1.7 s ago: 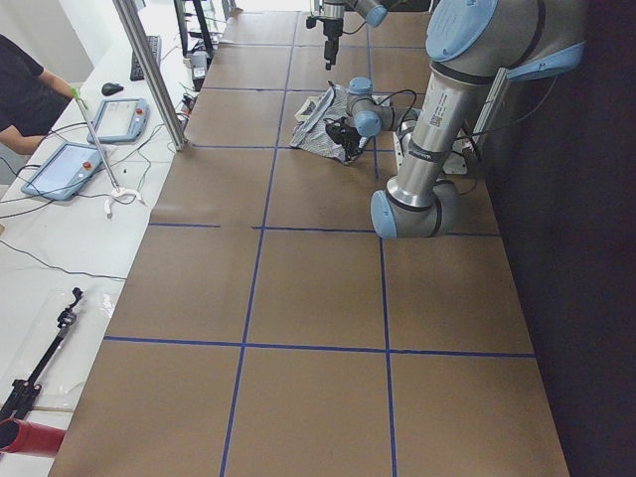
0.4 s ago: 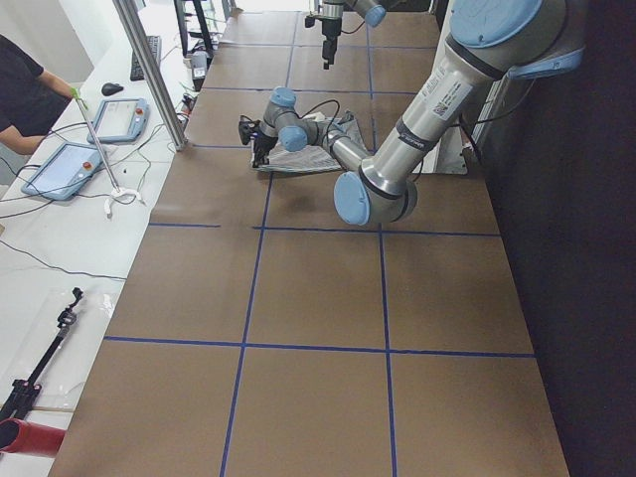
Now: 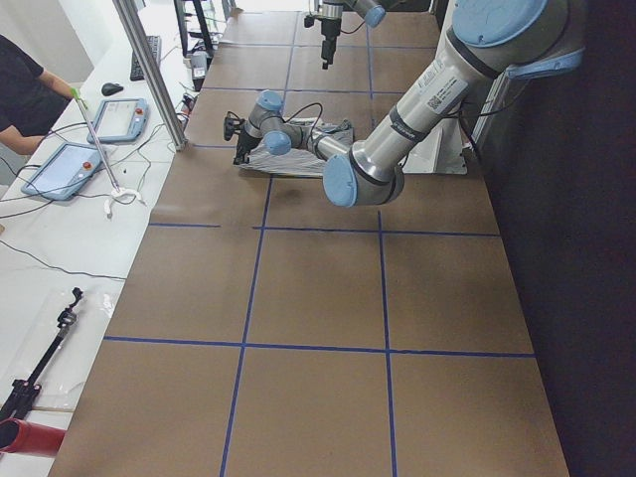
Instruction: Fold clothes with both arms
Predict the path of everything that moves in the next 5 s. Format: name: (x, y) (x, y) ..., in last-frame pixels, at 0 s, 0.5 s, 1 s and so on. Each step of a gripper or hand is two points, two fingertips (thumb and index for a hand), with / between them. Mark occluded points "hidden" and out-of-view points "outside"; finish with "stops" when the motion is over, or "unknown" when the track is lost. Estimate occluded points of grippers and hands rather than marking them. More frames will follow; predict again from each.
robot's left gripper: (236, 164)/(236, 163) (227, 165)/(229, 155) (232, 164)/(237, 146) (253, 163)/(257, 145) (268, 155)/(273, 136) (270, 154)/(274, 135) (270, 154)/(274, 135) (271, 153)/(275, 134) stops
robot's right gripper: (325, 70)/(330, 66) (322, 74)/(327, 68) (316, 91)/(319, 83) (323, 113)/(323, 101) (334, 136)/(331, 121) (338, 136)/(334, 120) (339, 135)/(334, 119) (336, 131)/(331, 115) (332, 115)/(327, 100) (319, 114)/(314, 98) (302, 132)/(298, 116)

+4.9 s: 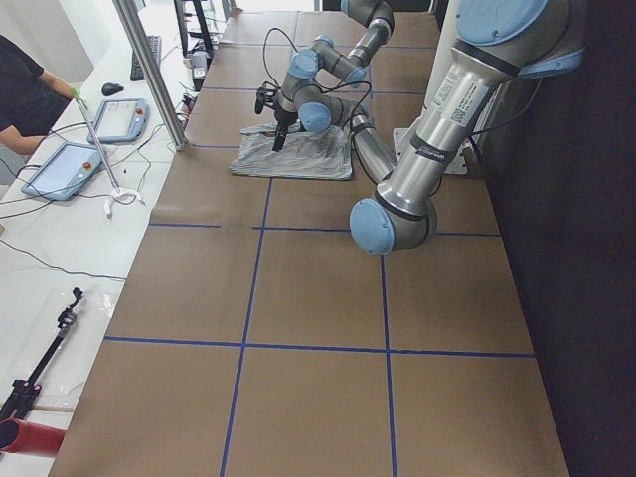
person's hand: (77, 91)/(78, 97) (52, 74)/(51, 80) (27, 56)/(25, 62) (5, 40)/(1, 46) (4, 36)/(0, 40) (3, 32)/(0, 36) stops
robot's left gripper: (275, 151)/(279, 131) (275, 151)/(279, 131) (275, 151)/(279, 132) (275, 149)/(279, 130) (276, 146)/(280, 127) (276, 151)/(281, 132) (273, 156)/(279, 137) (274, 156)/(280, 137) (275, 155)/(280, 136) (275, 152)/(280, 132) (289, 152)/(290, 131)
robot's right gripper: (303, 131)/(298, 115) (304, 132)/(300, 115) (307, 129)/(303, 112) (308, 115)/(303, 99) (296, 106)/(292, 90) (278, 123)/(274, 106) (283, 132)/(278, 115) (287, 132)/(280, 115) (279, 118)/(272, 101) (266, 96)/(260, 80) (270, 97)/(266, 83)

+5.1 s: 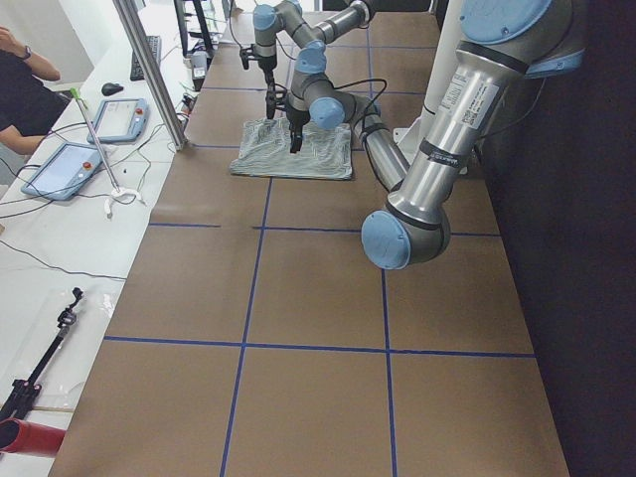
robot's left gripper: (294, 153)/(293, 132) (336, 165)/(326, 148) (347, 176)/(334, 163) (354, 180)/(341, 168) (355, 181)/(344, 170) (350, 179)/(346, 175) (349, 173)/(348, 173) (349, 169)/(348, 168) stops
robot's right gripper: (273, 97)/(269, 83) (299, 95)/(298, 83) (307, 96)/(307, 85) (308, 97)/(308, 86) (308, 97)/(308, 86) (308, 97)/(308, 86) (308, 97)/(309, 86) (314, 101)/(318, 90) (332, 120)/(343, 110) (337, 131)/(352, 123) (336, 138)/(352, 130)

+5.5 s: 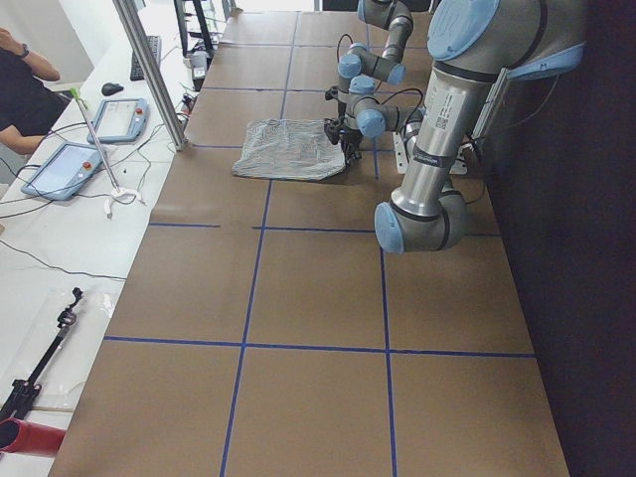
striped shirt: (292, 150) (292, 150) (292, 150) (293, 149) (295, 148) (297, 149) (302, 151) (307, 153) (307, 154) (301, 154) (297, 154)
person's hand: (3, 31)/(0, 35) (3, 31)/(0, 35) (10, 37)/(7, 41) (36, 56)/(34, 61) (63, 75)/(61, 82) (79, 87)/(78, 95) stops
robot's left gripper: (347, 166)/(347, 166) (347, 166)/(346, 165) (347, 165)/(347, 164) (347, 165)/(347, 164) (347, 164)/(347, 164) (358, 159)/(358, 158) (378, 157)/(378, 156) (358, 155)/(357, 154) (343, 155)/(343, 154) (314, 156)/(314, 156) (272, 173)/(268, 164)
robot's right gripper: (339, 140)/(355, 131) (340, 141)/(356, 132) (341, 141)/(356, 132) (345, 138)/(351, 134) (347, 134)/(348, 134) (351, 129)/(352, 129) (365, 130)/(366, 129) (352, 127)/(352, 127) (335, 129)/(336, 129) (309, 131)/(310, 131) (265, 128)/(272, 126)

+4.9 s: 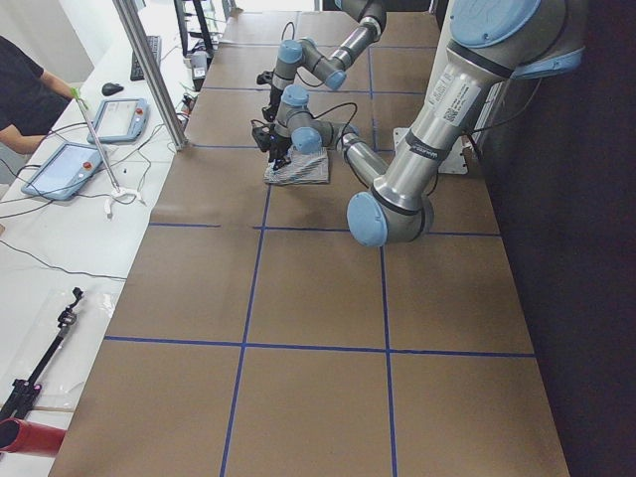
robot's left gripper: (276, 169)/(273, 163) (269, 179)/(260, 161) (264, 179)/(257, 159) (231, 199)/(234, 177) (215, 252)/(229, 228) (229, 302)/(248, 275) (245, 325)/(261, 294) (258, 348)/(271, 314) (262, 349)/(273, 316) stops
robot's right gripper: (271, 129)/(276, 127) (249, 121)/(263, 116) (248, 103)/(260, 94) (258, 50)/(262, 38) (289, 8)/outside (312, 2)/outside (319, 4)/outside stops

